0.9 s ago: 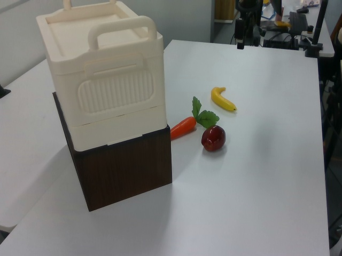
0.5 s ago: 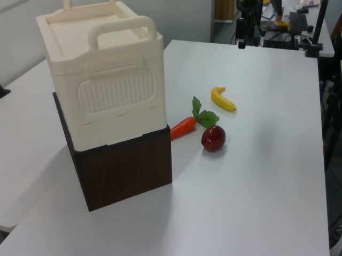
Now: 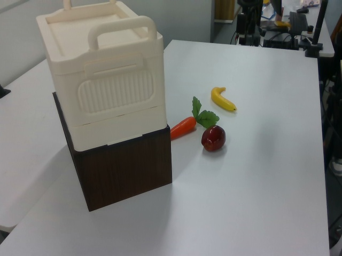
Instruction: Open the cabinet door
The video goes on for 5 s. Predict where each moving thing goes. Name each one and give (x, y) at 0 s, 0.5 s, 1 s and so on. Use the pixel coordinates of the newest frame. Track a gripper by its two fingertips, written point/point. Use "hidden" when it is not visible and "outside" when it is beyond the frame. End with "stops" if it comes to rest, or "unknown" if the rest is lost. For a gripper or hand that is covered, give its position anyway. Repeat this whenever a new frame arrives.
gripper: (252, 33)/(244, 44) (242, 32)/(237, 39) (214, 32)/(214, 41) (184, 48)/(189, 60) (168, 63)/(175, 77) (160, 75)/(164, 83) (161, 78)/(163, 81) (162, 78)/(164, 81) (167, 78)/(169, 80) (178, 79)/(180, 82) (188, 58)/(193, 67)

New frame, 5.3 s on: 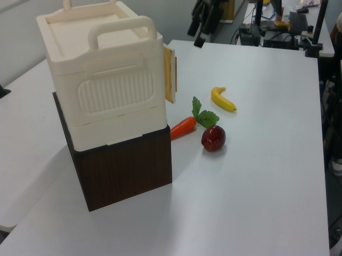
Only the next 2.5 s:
cream cabinet door: (153, 62) (154, 61) (156, 61) (160, 59) (168, 53) (170, 44)
gripper: (191, 37)/(197, 48) (179, 24)/(185, 34) (163, 39)/(168, 50) (169, 52)/(173, 63) (187, 47)/(188, 57) (199, 33)/(195, 42)

